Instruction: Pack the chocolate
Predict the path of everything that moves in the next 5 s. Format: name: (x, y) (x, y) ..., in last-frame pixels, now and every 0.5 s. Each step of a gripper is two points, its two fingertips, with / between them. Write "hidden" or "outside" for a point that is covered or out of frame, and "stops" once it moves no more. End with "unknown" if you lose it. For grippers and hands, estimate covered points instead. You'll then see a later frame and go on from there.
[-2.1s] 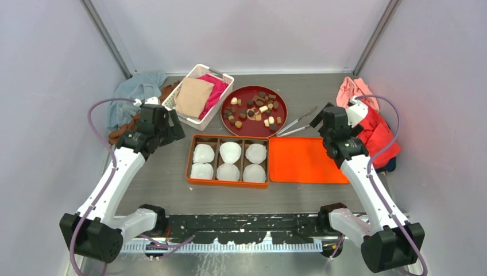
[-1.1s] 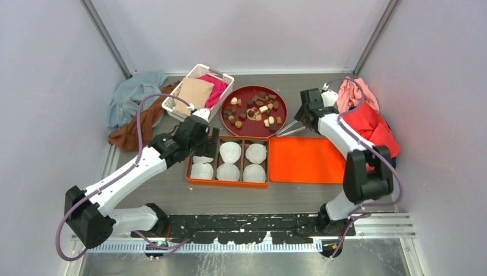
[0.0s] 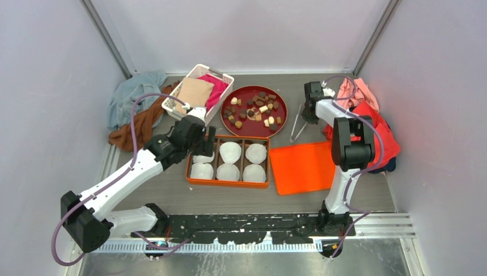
metal tongs: (300, 124) (304, 117) (304, 117) (304, 117) (304, 117) (303, 117) (303, 117) (303, 117) (301, 114) (298, 121) (296, 123)
robot's right gripper: (309, 121)/(309, 121) (307, 110)/(313, 111) (305, 105)/(325, 110) (299, 113)/(318, 118) (299, 115)/(314, 119) (298, 115)/(311, 118) (296, 115)/(311, 119) (302, 117)/(304, 117) (295, 111)/(299, 112) (294, 116)/(300, 117) (290, 120)/(299, 120)

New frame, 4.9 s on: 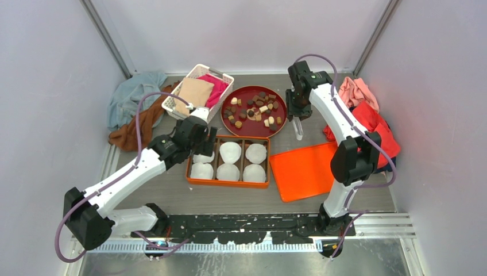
metal tongs: (296, 123) (292, 122) (288, 121) (284, 120) (282, 119) (280, 121) (280, 119) (280, 123) (269, 153) (266, 159) (264, 165)
robot's right gripper: (291, 120)/(299, 120) (286, 123)/(294, 123) (280, 117)/(288, 116) (279, 123)/(287, 122) (277, 121)/(285, 120) (275, 120)/(283, 119) (277, 117)/(284, 116) (274, 119)/(282, 118) (265, 153)/(272, 151) (266, 165)/(274, 162) (261, 166)/(269, 164)

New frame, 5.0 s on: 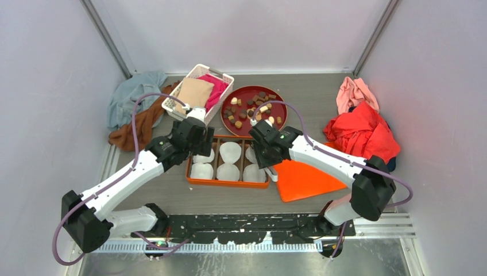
metal tongs: (264, 165) (265, 164) (266, 161) (268, 154) (273, 139) (273, 130) (271, 129) (271, 131) (270, 133) (270, 135) (273, 141)
robot's right gripper: (261, 166)/(269, 164) (261, 166)/(269, 164) (260, 166)/(269, 164) (262, 156)/(270, 153) (267, 142)/(272, 140) (268, 132)/(276, 131) (267, 131)/(275, 129) (269, 131)/(277, 129) (268, 135)/(277, 133) (268, 137)/(275, 135) (270, 132)/(277, 130)

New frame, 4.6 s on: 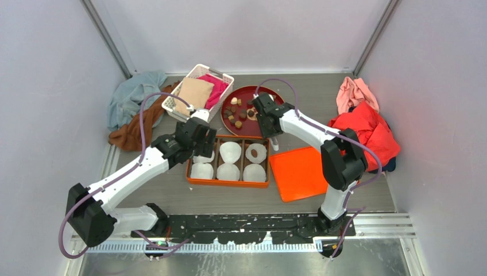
metal tongs: (270, 135) (273, 142) (274, 155) (272, 171) (272, 175) (271, 172) (272, 155) (275, 126) (277, 124) (279, 126) (280, 131)
white chocolate: hidden hidden (258, 142) (255, 161) (257, 167) (254, 171) stops
robot's right gripper: (268, 136)/(275, 134) (270, 133)/(277, 131) (268, 165)/(275, 162) (269, 177)/(275, 175) (267, 179)/(275, 176) (267, 178)/(275, 175) (270, 163)/(275, 161) (271, 129)/(276, 128) (276, 125)/(283, 124) (276, 130)/(285, 129) (276, 135)/(284, 135)

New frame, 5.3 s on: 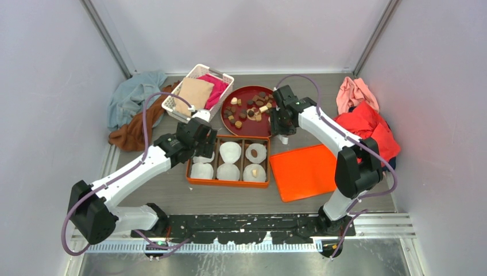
metal tongs: (279, 129) (279, 131) (279, 131) (277, 125) (259, 141) (246, 150) (243, 154) (243, 154) (253, 148) (282, 122) (282, 121)
dark chocolate: (268, 113) (268, 113) (268, 113) (267, 111) (246, 129) (230, 141) (228, 147) stops
robot's left gripper: (187, 144)/(208, 148) (187, 144)/(208, 148) (187, 144)/(208, 148) (187, 144)/(208, 148) (181, 142)/(203, 144) stops
robot's right gripper: (274, 135)/(283, 135) (274, 140)/(284, 138) (275, 138)/(283, 137) (274, 128)/(282, 127) (255, 142)/(262, 139) (243, 155)/(250, 151) (240, 158)/(248, 154) (240, 158)/(247, 155) (248, 151)/(254, 148) (281, 123)/(287, 123) (280, 125)/(287, 124)

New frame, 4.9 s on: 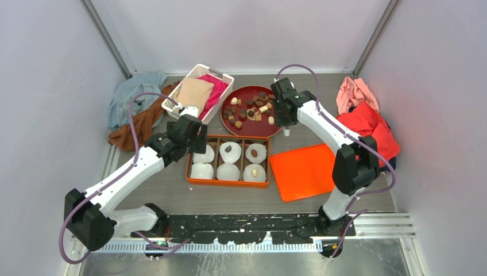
metal tongs: (282, 120) (282, 122) (282, 124) (282, 124) (280, 124) (274, 130) (261, 145) (247, 165) (244, 171) (245, 170) (247, 156)
caramel-coloured chocolate: hidden hidden hidden hidden hidden hidden (248, 134) (229, 159) (227, 166) (230, 172) (231, 172)
robot's right gripper: (280, 125)/(286, 124) (279, 126)/(287, 125) (280, 130)/(288, 129) (279, 130)/(286, 129) (279, 128)/(286, 127) (277, 127)/(284, 126) (254, 149)/(261, 146) (241, 171)/(248, 168) (242, 176)/(248, 172) (241, 176)/(248, 172) (248, 151)/(255, 149)

